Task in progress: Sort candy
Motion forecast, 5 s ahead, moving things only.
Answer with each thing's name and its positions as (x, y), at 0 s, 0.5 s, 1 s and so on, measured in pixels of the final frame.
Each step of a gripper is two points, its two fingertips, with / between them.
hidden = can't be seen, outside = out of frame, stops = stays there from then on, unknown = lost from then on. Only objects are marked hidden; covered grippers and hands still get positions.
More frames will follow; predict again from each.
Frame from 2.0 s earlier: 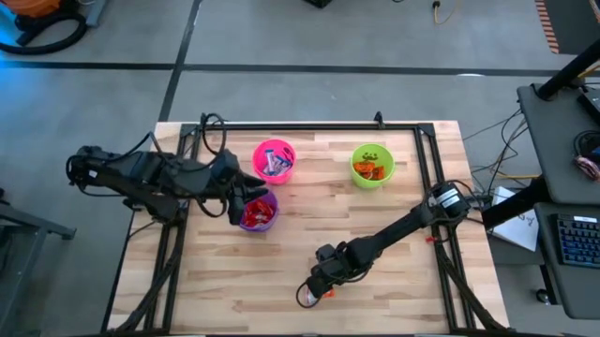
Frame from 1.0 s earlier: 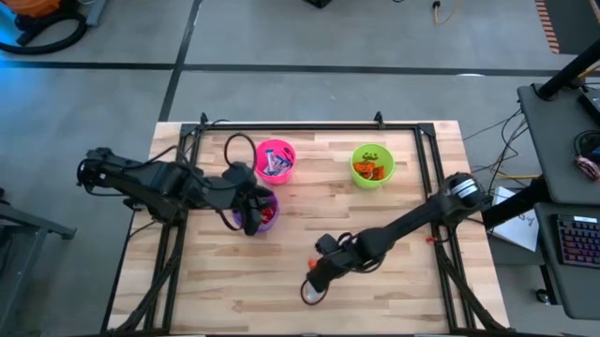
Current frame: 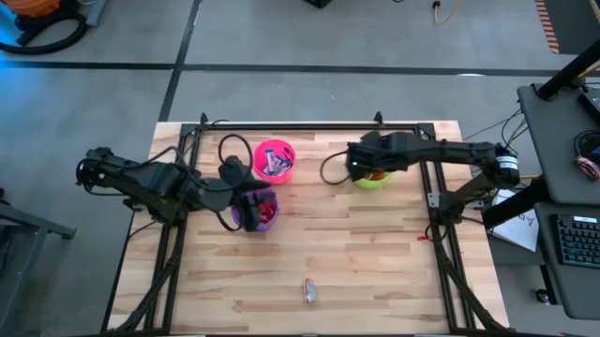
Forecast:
orange wrapped candy: (374, 174) (376, 173) (376, 171) (375, 169) (369, 162) stops
robot's left gripper: (271, 187)/(274, 194) (273, 172)/(277, 179) (274, 169)/(278, 175) (280, 238)/(284, 243) (282, 271)/(286, 273) (284, 274)/(290, 275) (293, 277)/(305, 279) (298, 279)/(311, 283) (301, 280)/(311, 283) (304, 281)/(307, 282) (308, 276)/(310, 277)
robot's right gripper: (367, 162)/(368, 162) (381, 152)/(381, 152) (374, 152)/(380, 150) (369, 155)/(378, 149) (371, 159)/(379, 152) (371, 168)/(379, 161) (371, 169)/(378, 161) (371, 169)/(378, 161) (371, 170)/(378, 163) (371, 173)/(378, 166) (370, 182)/(377, 174)

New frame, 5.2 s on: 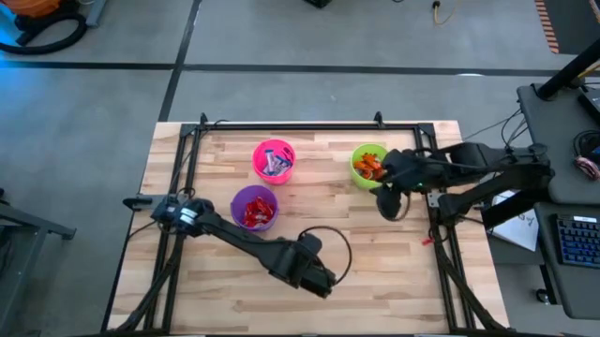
robot's left gripper: (308, 261)/(310, 262) (327, 243)/(329, 245) (339, 239)/(340, 241) (336, 231)/(337, 234) (325, 228)/(325, 229) (302, 222)/(302, 222) (281, 214)/(281, 214) (280, 213)/(280, 213) (278, 217)/(278, 217) (280, 212)/(280, 212) (283, 194)/(283, 194)
robot's right gripper: (371, 190)/(376, 181) (379, 209)/(381, 198) (377, 217)/(378, 205) (368, 220)/(369, 208) (351, 234)/(355, 224) (327, 253)/(333, 245) (316, 259)/(324, 253) (306, 268)/(315, 262) (303, 271)/(313, 267) (306, 262)/(316, 259) (305, 265)/(311, 263)

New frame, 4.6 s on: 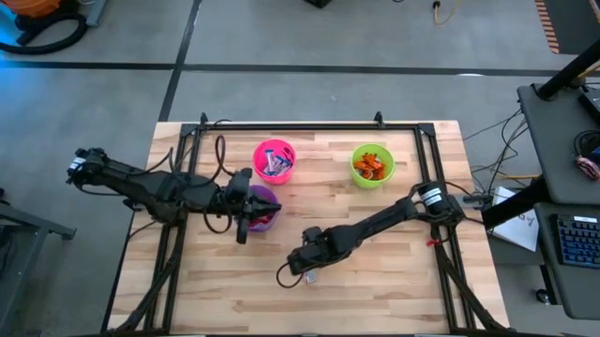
silver and orange wrapped candy: (309, 271) (309, 272) (307, 270) (337, 222) (366, 175) (375, 157) (371, 157) stops
robot's left gripper: (281, 208)/(281, 208) (283, 192)/(283, 192) (284, 187)/(284, 187) (279, 169)/(279, 169) (277, 160)/(277, 160) (271, 143)/(271, 143) (267, 164)/(267, 164) (278, 185)/(278, 185) (282, 174)/(282, 174) (260, 171)/(260, 171) (244, 177)/(244, 177)
robot's right gripper: (306, 263)/(316, 260) (306, 265)/(310, 264) (305, 262)/(307, 261) (300, 205)/(301, 204) (362, 148)/(363, 147) (374, 150)/(378, 147) (357, 151)/(362, 145) (349, 152)/(350, 147) (359, 173)/(358, 167) (369, 178)/(368, 172) (372, 185)/(371, 180)

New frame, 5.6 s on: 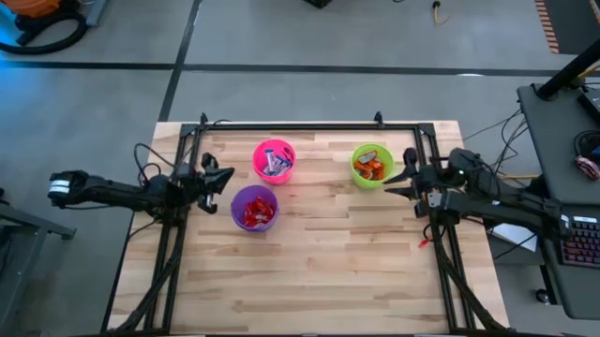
robot's left gripper: (235, 171)/(235, 171) (219, 175)/(219, 175) (216, 178)/(216, 178) (235, 185)/(235, 185) (238, 187)/(238, 187) stops
robot's right gripper: (382, 190)/(381, 184) (395, 192)/(394, 186) (391, 192)/(390, 187) (385, 184)/(385, 179) (383, 184)/(383, 180) (384, 195)/(383, 190) (383, 201)/(382, 197) stops

